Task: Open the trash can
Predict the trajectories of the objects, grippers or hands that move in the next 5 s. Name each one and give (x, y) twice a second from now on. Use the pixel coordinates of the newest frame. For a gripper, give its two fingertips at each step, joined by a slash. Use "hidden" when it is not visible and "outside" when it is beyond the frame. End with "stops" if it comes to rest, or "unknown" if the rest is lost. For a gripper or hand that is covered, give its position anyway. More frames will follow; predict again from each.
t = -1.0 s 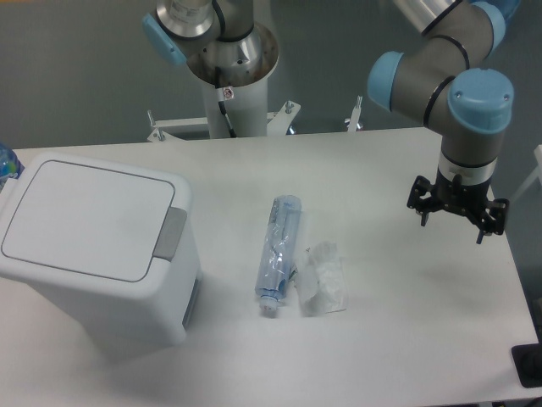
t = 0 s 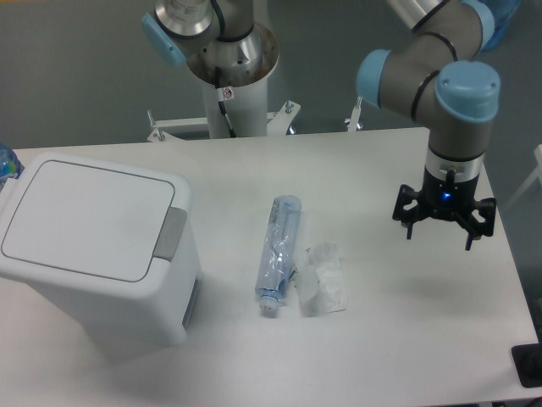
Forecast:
white trash can lid: (88, 220) (88, 220) (88, 220) (88, 220) (88, 220) (88, 220) (88, 220) (88, 220) (80, 215) (20, 179) (20, 179)
gripper: (468, 245)/(415, 234) (449, 264)/(388, 262) (387, 282)/(325, 281) (361, 269)/(295, 265) (269, 259)/(201, 248) (271, 251)/(207, 244) (248, 246)/(183, 240) (245, 248)/(182, 242) (242, 252)/(179, 246) (250, 251)/(187, 247) (308, 253)/(242, 252)

